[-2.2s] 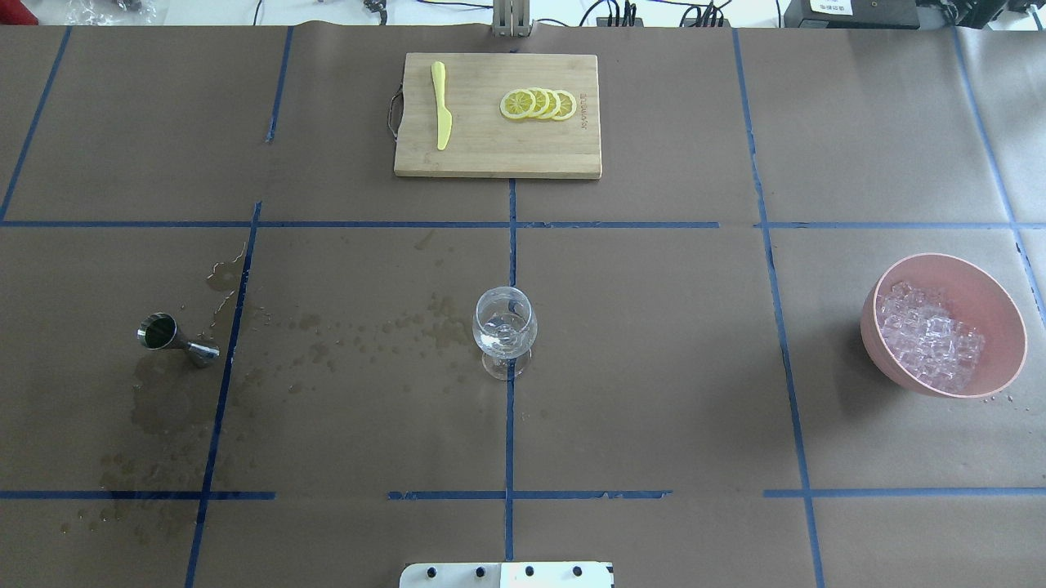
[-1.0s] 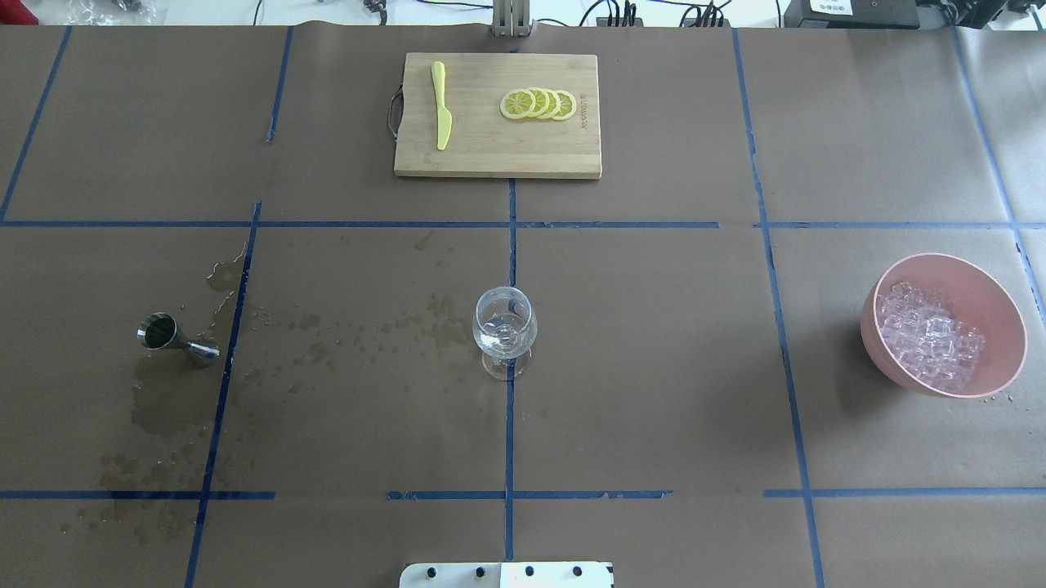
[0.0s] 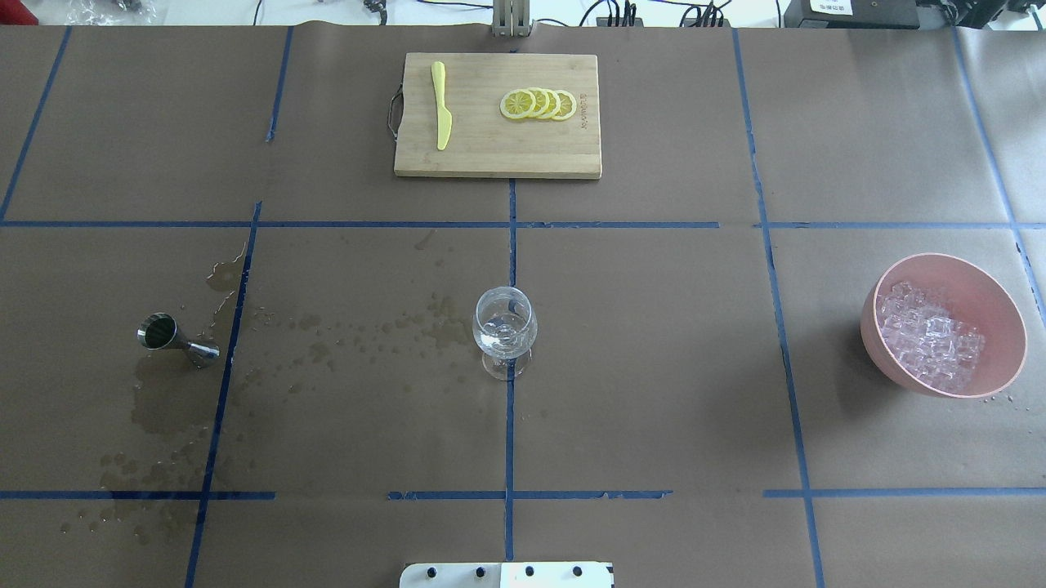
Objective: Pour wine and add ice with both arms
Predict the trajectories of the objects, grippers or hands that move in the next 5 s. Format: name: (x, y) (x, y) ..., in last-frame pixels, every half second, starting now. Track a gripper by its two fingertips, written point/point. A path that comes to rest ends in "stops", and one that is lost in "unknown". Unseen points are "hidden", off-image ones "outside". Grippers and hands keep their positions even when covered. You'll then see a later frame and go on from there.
robot's left gripper: outside outside/(39, 285) (24, 346)/(95, 336) (76, 398)/(146, 386) (109, 393)/(179, 387) (134, 381)/(201, 377) (163, 372)/(227, 368) (146, 346)/(211, 341) (157, 336)/(215, 330) (164, 333)/(214, 328) (174, 329)/(206, 326)

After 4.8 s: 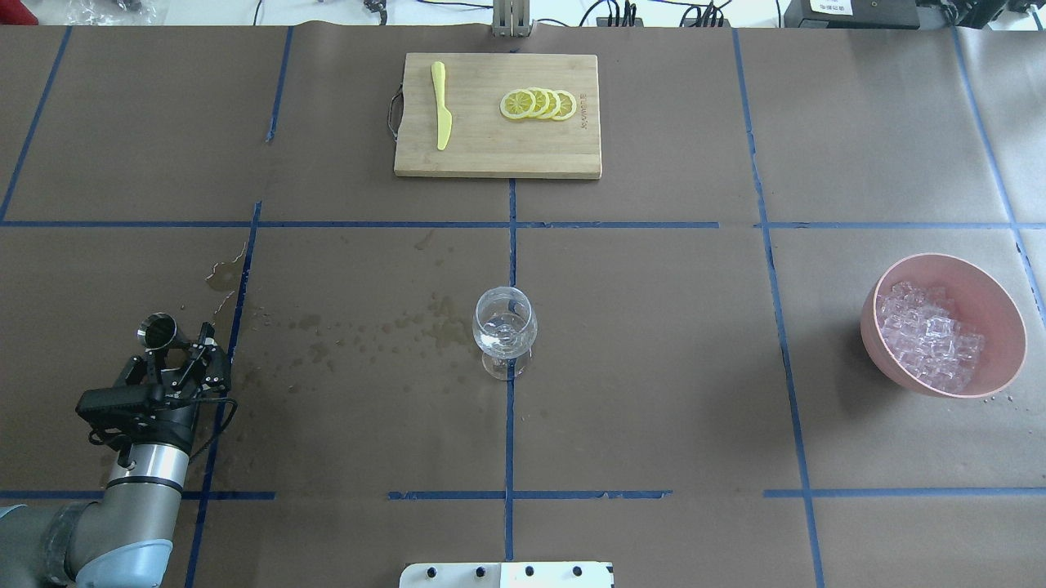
steel jigger: (175, 340) (176, 335) (171, 323) (189, 290) (261, 251) (338, 239) (373, 252) (409, 266) (444, 279) stops
robot's left gripper: (168, 332)/(210, 327) (184, 325)/(198, 324) (180, 313)/(195, 311) (200, 280)/(215, 278) (268, 239)/(285, 238) (343, 230)/(360, 231) (379, 232)/(396, 234) (419, 264)/(436, 269) (434, 271)/(450, 278) stops
robot's right gripper: outside outside outside outside outside outside outside (1025, 188)/outside (976, 196)/(1041, 213) (959, 197)/(1024, 213) (955, 198)/(1021, 213)

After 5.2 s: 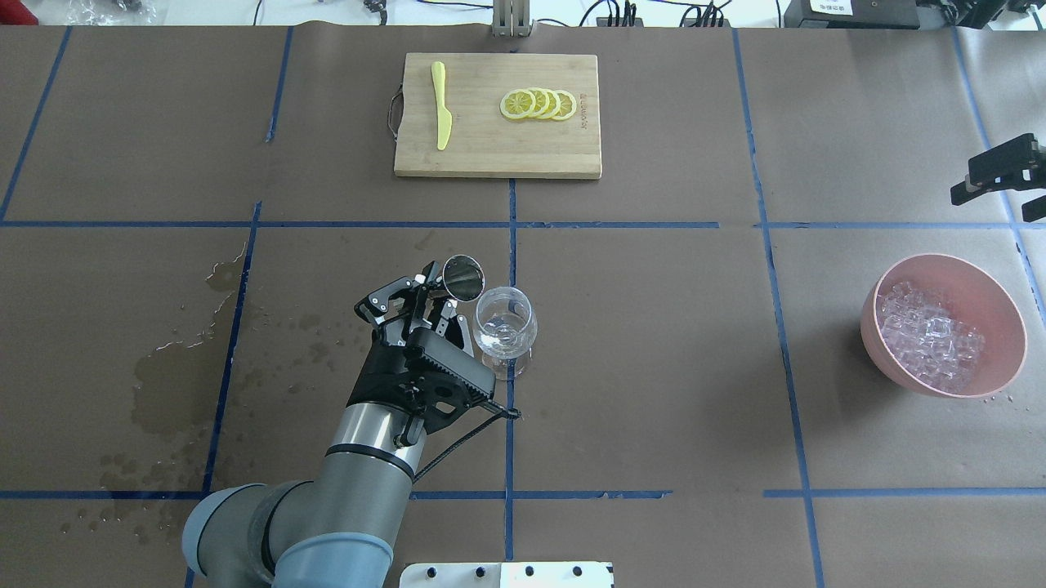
steel jigger: (448, 283) (440, 283) (437, 284) (435, 283) (432, 280) (425, 273) (421, 271) (426, 277) (426, 282) (425, 287) (407, 276)
robot's left gripper: (433, 266)/(447, 276) (427, 260)/(438, 271) (426, 261)/(436, 272) (428, 258)/(437, 270) (428, 252)/(435, 264) (423, 243)/(427, 255) (419, 240)/(422, 252) (426, 248)/(429, 259) (431, 269)/(441, 280) (418, 262)/(434, 271) (406, 250)/(422, 259)

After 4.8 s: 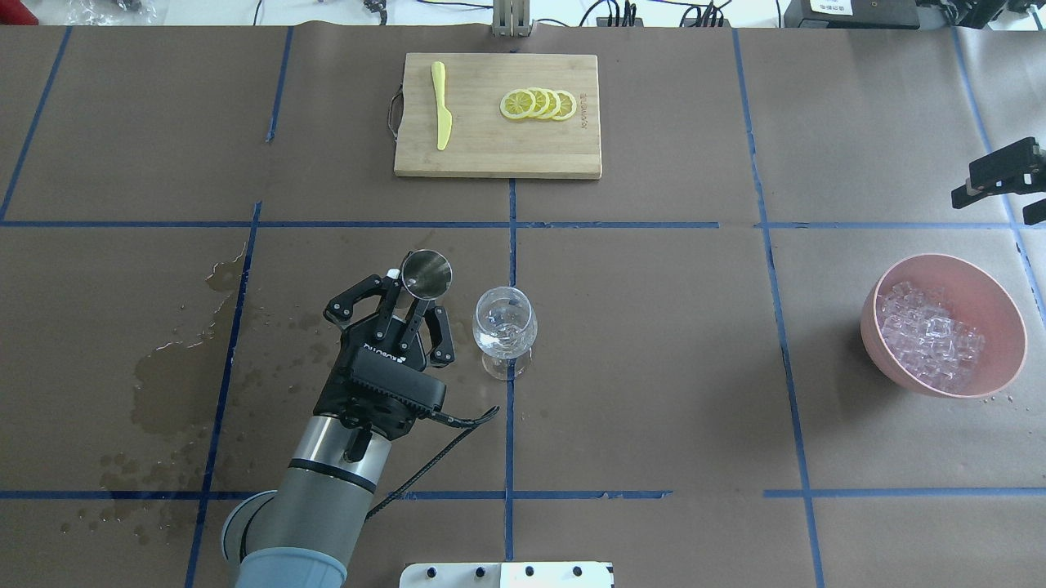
steel jigger: (420, 279) (374, 269) (297, 256) (230, 251) (199, 254) (188, 258) (186, 260) (185, 262) (185, 265) stops
clear ice cube: (915, 327) (915, 327) (915, 327) (915, 327) (915, 327) (915, 327) (915, 327) (915, 327) (915, 327) (925, 324) (936, 317)
robot's left gripper: (412, 255)/(428, 263) (373, 247)/(390, 255) (302, 236)/(318, 245) (243, 235)/(260, 243) (217, 238)/(234, 247) (204, 243)/(221, 251) (202, 245)/(218, 253) (198, 247)/(215, 255) (199, 251)/(215, 259) stops
robot's right gripper: (955, 201)/(1021, 216) (954, 201)/(1021, 216) (947, 234)/(1013, 243) (924, 294)/(990, 299) (911, 310)/(974, 317) (905, 320)/(968, 328) (905, 326)/(960, 333) (912, 328)/(948, 333) (915, 326)/(943, 330) (925, 321)/(942, 324) (934, 314)/(951, 316)

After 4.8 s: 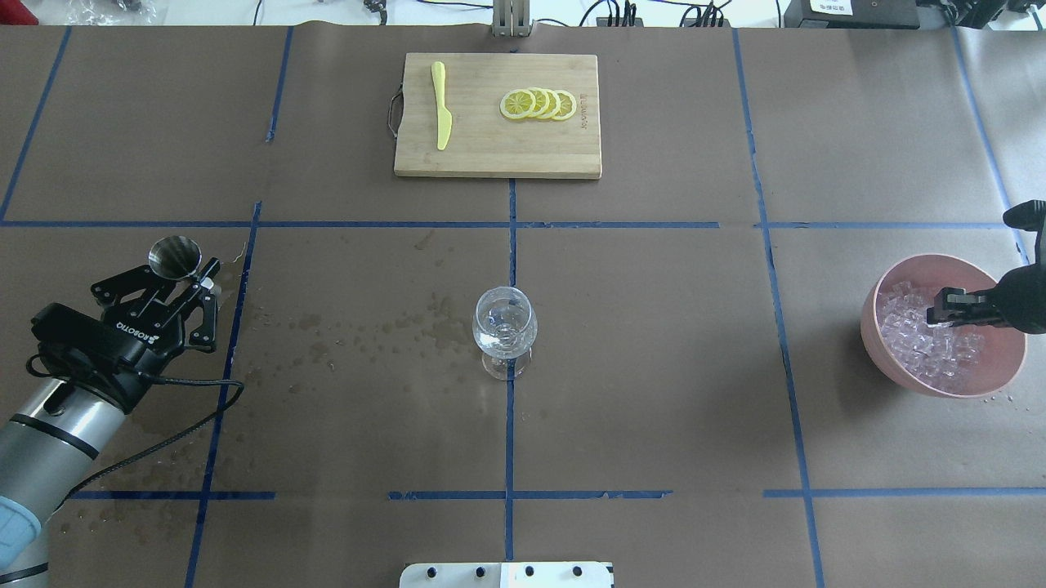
steel jigger: (186, 268) (175, 279) (149, 289) (135, 310) (139, 335) (152, 348) (167, 352) (174, 355) stops
clear ice cube: (930, 320) (946, 310) (951, 302) (949, 301) (945, 296) (947, 276) (943, 257) (932, 244) (917, 230) (885, 211) (855, 193)
robot's left gripper: (200, 254)/(217, 262) (189, 268)/(205, 274) (167, 280)/(182, 283) (151, 298)/(165, 299) (158, 325)/(172, 326) (169, 335)/(183, 337) (184, 338)/(197, 339) (183, 338)/(205, 341) (177, 338)/(210, 342) (169, 346)/(229, 356) (159, 359)/(217, 373)
robot's right gripper: (930, 316)/(947, 318) (946, 307)/(963, 310) (950, 297)/(967, 300) (948, 294)/(965, 297) (944, 291)/(961, 294) (952, 270)/(969, 273) (945, 251)/(961, 254) (937, 241)/(953, 244) (917, 226)/(933, 229) (880, 202)/(895, 206) (856, 185)/(870, 191)

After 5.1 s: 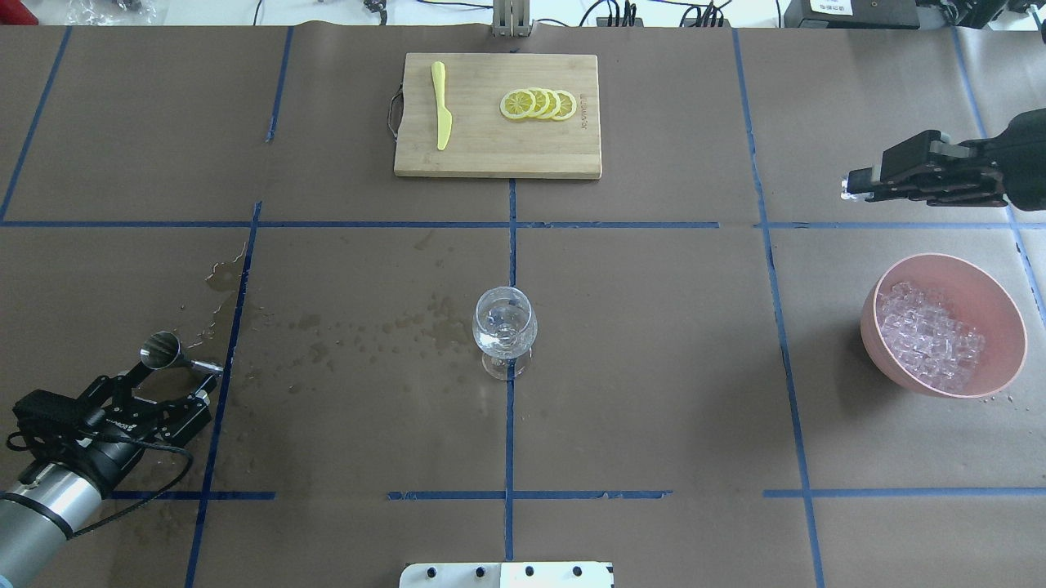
clear ice cube: (848, 189) (787, 198) (669, 228) (576, 267) (523, 297) (506, 308) (501, 312) (504, 320) stops
robot's left gripper: (155, 363)/(213, 378) (134, 393)/(189, 414) (118, 441)/(174, 468) (99, 476)/(162, 500) (95, 472)/(159, 496) (72, 378)/(142, 406) (13, 306)/(87, 341) outside/(26, 254) outside outside outside
robot's right gripper: (849, 183)/(863, 189) (790, 189)/(804, 196) (668, 218)/(684, 225) (561, 259)/(579, 265) (519, 289)/(538, 294) (502, 302)/(521, 306) (489, 298)/(510, 304) (473, 286)/(522, 301) (487, 258)/(557, 284) (611, 172)/(682, 200) (814, 145)/(888, 139)

